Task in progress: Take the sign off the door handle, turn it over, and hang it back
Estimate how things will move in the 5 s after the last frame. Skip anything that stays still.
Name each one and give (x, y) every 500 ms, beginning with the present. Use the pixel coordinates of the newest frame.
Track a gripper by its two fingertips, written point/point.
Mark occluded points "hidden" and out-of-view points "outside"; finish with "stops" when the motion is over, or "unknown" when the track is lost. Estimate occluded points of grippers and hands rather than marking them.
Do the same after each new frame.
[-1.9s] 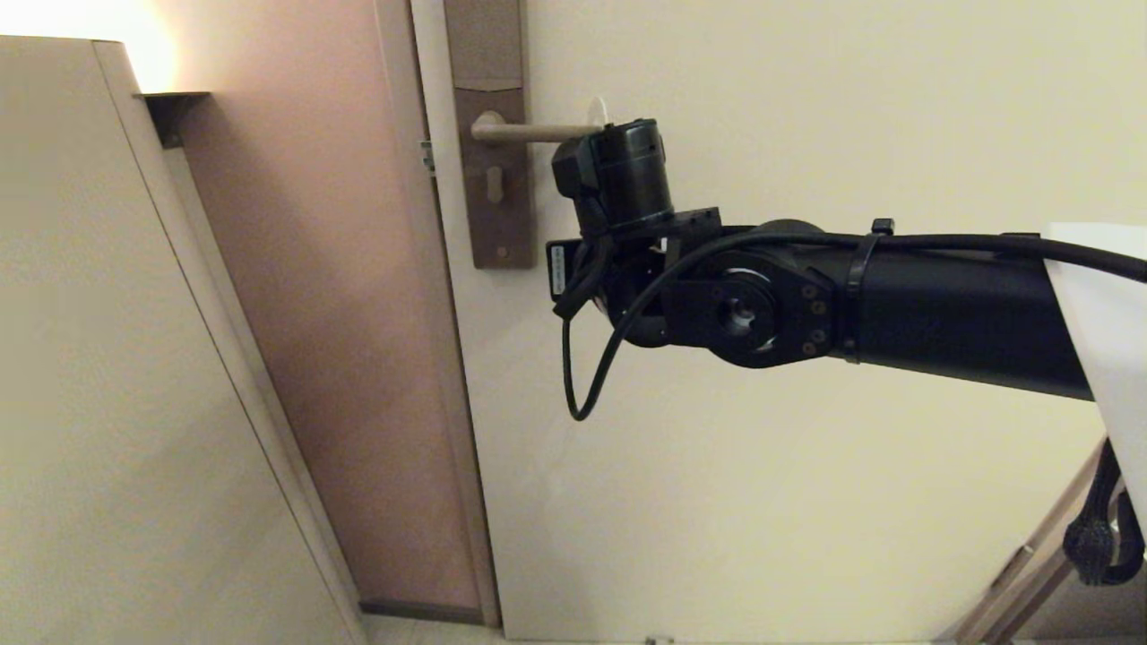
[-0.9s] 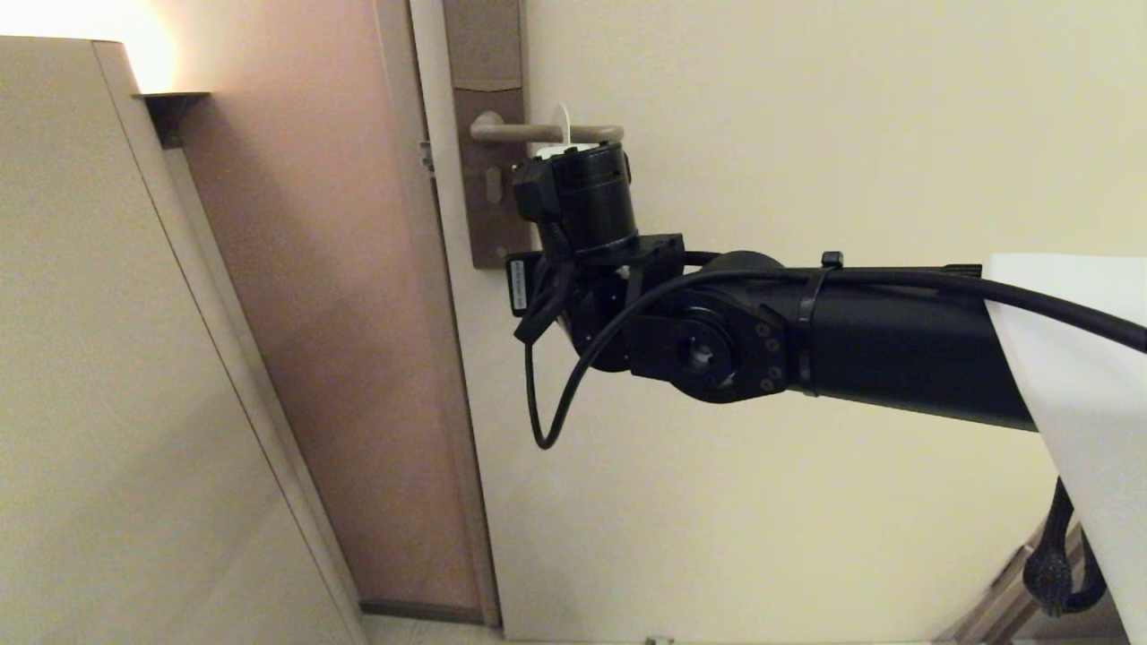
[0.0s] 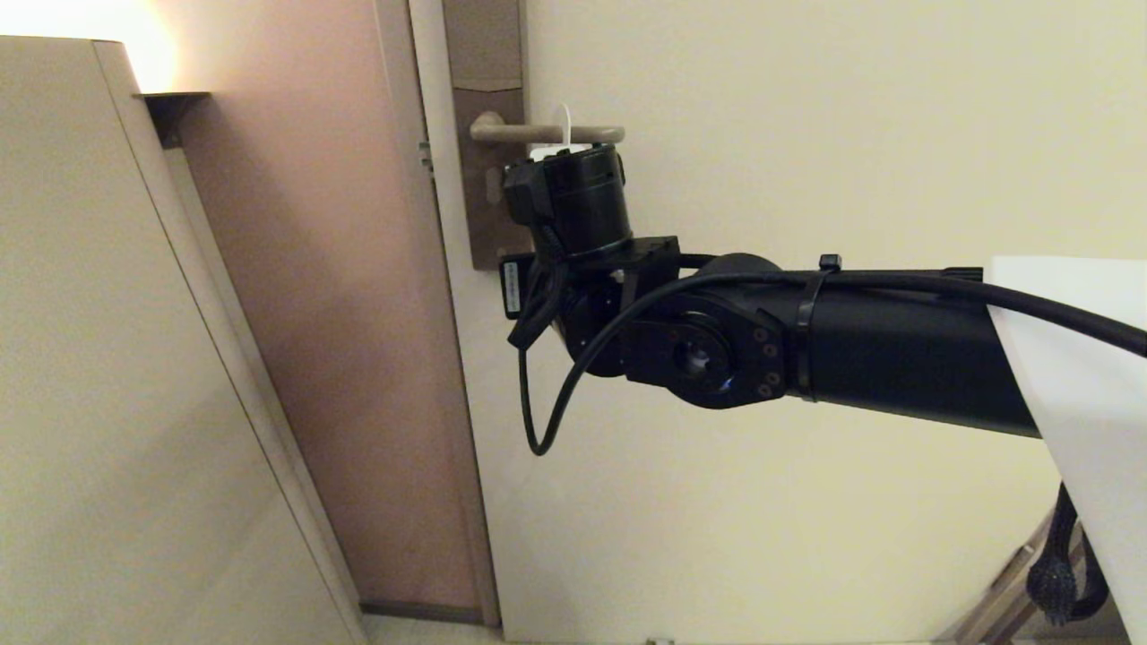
blue do-not-disturb sign: (563, 199) (557, 201) (548, 202) (545, 203) (546, 203) (547, 204) (547, 204) (541, 205) (530, 206) (510, 204) (486, 200)
robot's right gripper: (543, 259)/(546, 259) (538, 260)/(541, 260) (513, 265)/(565, 259) (496, 266)/(579, 256) (500, 267)/(600, 251) (525, 253)/(602, 242) (566, 247)/(568, 247) (541, 233)/(543, 233) (508, 224)/(510, 224) (488, 217)/(490, 217) (460, 224)/(462, 224)

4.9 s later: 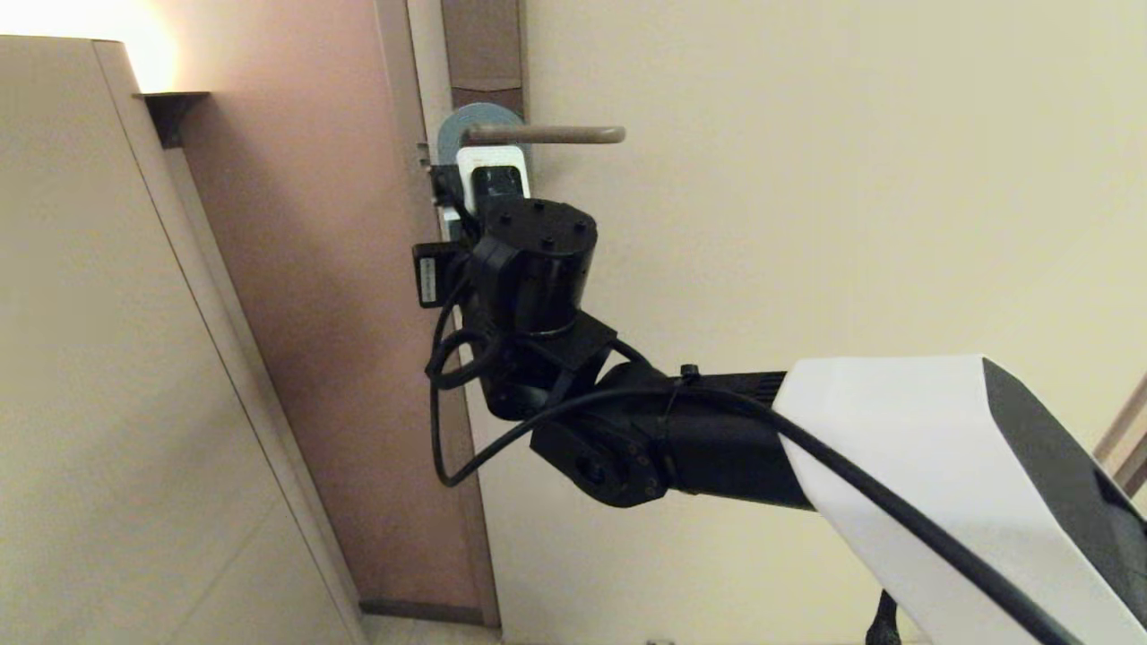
robot's right gripper: (465, 212)/(467, 212) (461, 250)/(463, 249) (470, 260)/(472, 260) (531, 302)/(533, 301) (689, 384)/(690, 383) (908, 476)/(911, 476) outside outside outside outside outside

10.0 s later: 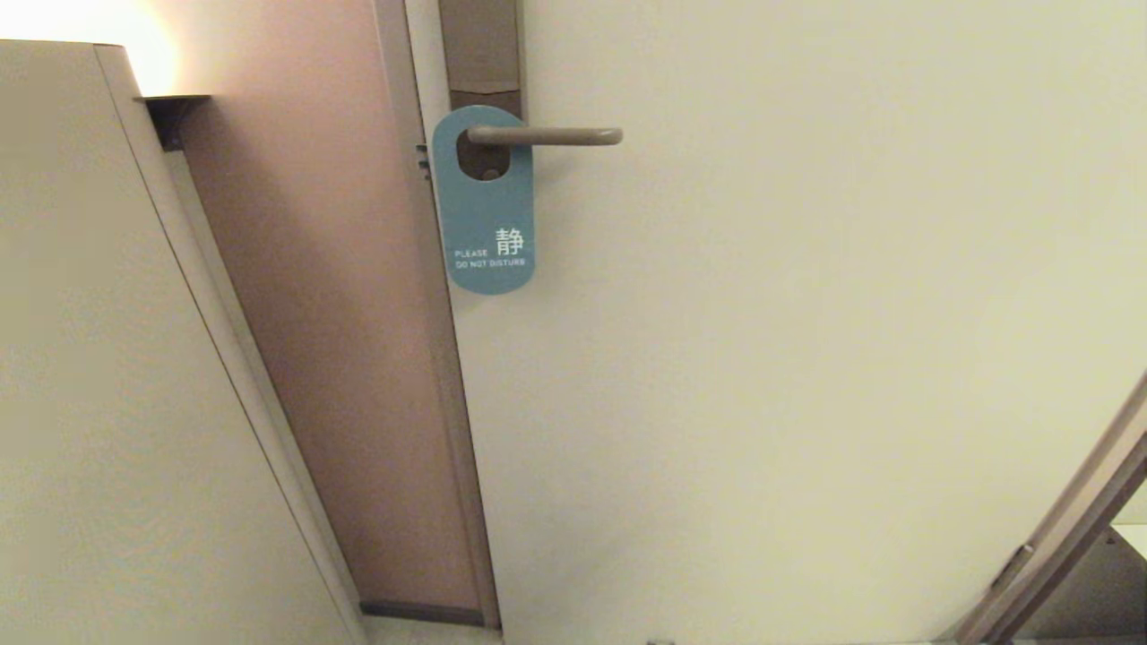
robot's left gripper: outside outside (37, 338)/(39, 338) (177, 274)/(178, 274) (264, 266)/(265, 266) (318, 273)/(320, 273) (336, 276)/(350, 281) (344, 260)/(377, 279) (365, 254)/(392, 285) (394, 247)/(415, 281) (431, 245)/(451, 280)

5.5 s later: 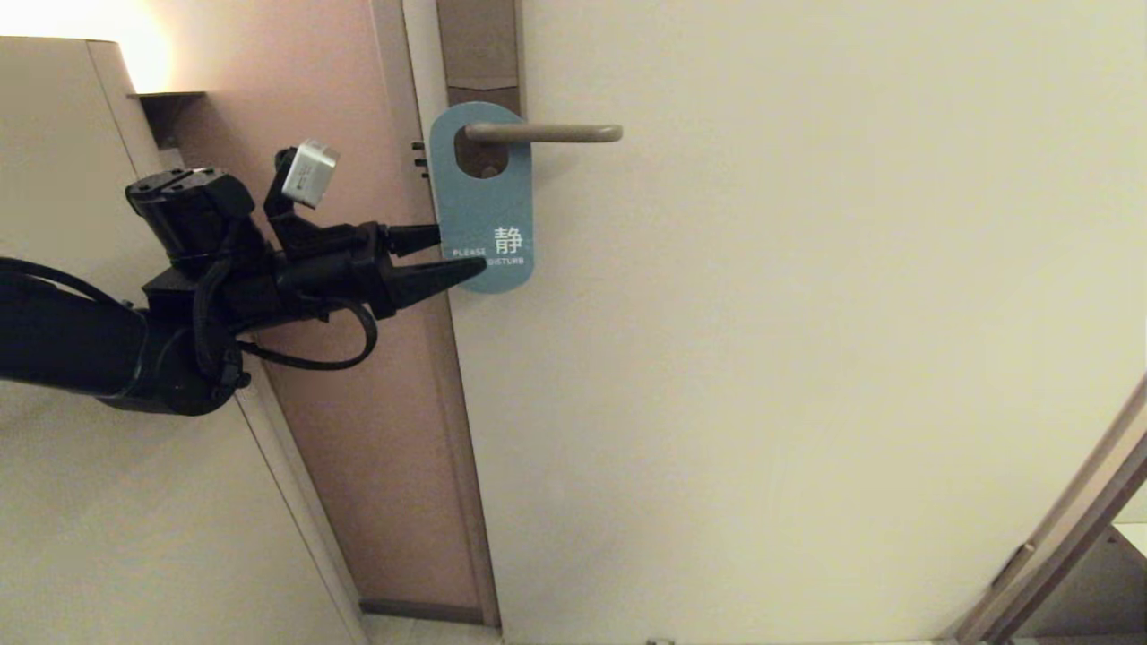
robot's left gripper: (461, 234)/(480, 268) (480, 234)/(499, 269) (487, 234)/(507, 269) (492, 227)/(509, 264) (495, 231)/(512, 269) (507, 232)/(523, 271) (508, 233)/(524, 269) (514, 247)/(516, 249) (513, 244)/(513, 245) (508, 232)/(509, 233) (501, 244)/(502, 246)

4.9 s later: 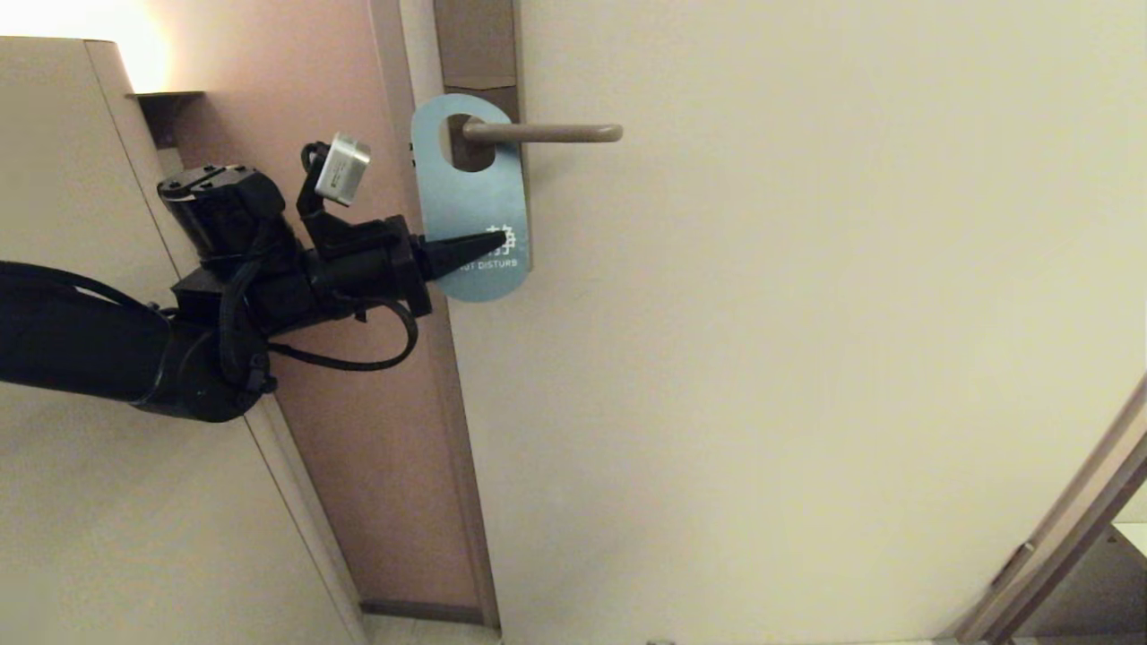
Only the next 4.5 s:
blue do-not-disturb sign: (471, 197) (463, 186) (462, 192) (462, 191) (475, 193) (487, 196) (500, 200) (522, 196) (552, 190) (569, 185)
robot's left gripper: (502, 244)/(503, 245) (495, 237)/(496, 239) (488, 240)/(489, 241) (482, 237)/(483, 238) (496, 239)/(498, 240) (493, 237)/(495, 238) (509, 242)/(511, 243) (527, 237)/(529, 238) (557, 235)/(559, 236) (575, 232)/(578, 232)

